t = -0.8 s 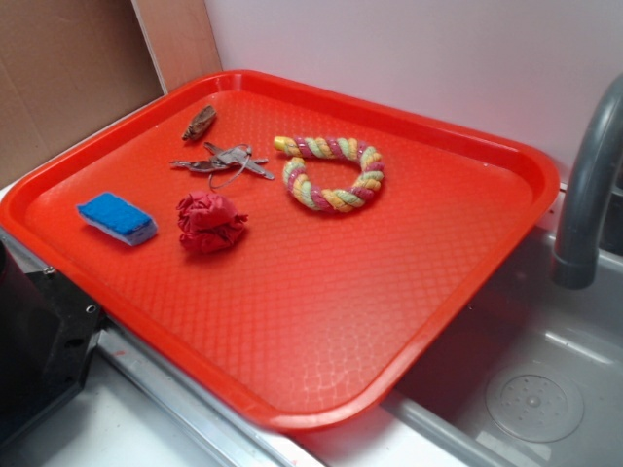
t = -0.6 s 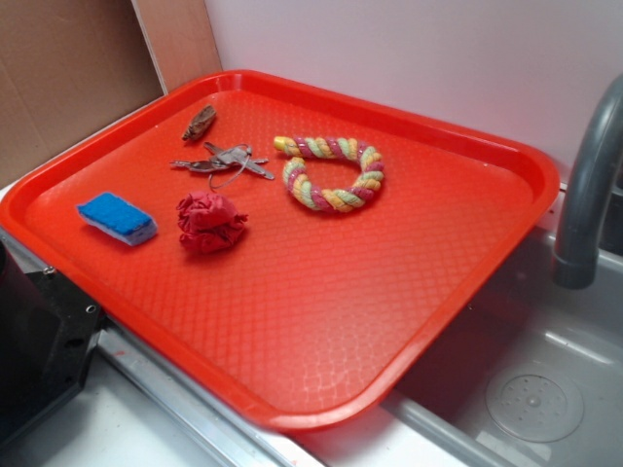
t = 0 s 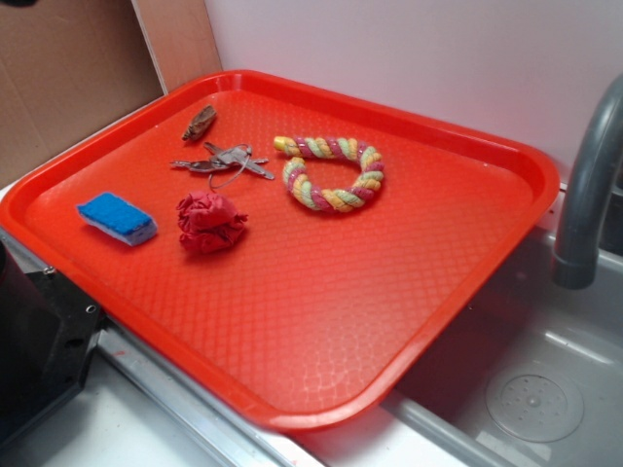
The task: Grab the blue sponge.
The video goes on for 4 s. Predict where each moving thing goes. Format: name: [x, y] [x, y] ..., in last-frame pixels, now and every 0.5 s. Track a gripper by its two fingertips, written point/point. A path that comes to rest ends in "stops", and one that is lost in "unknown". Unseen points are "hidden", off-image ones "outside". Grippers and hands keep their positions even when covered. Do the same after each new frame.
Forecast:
blue sponge: [117, 218] [117, 218] [117, 218] [117, 218] [117, 218] [117, 218] [118, 215] [106, 161] [90, 83]
robot's right gripper: outside [9, 39]/[90, 21] [33, 124]/[112, 82] [40, 177]/[103, 126] [63, 213]/[119, 163] [86, 237]/[136, 195] [96, 233]/[134, 205] [88, 171]/[137, 151] [105, 86]/[156, 71]

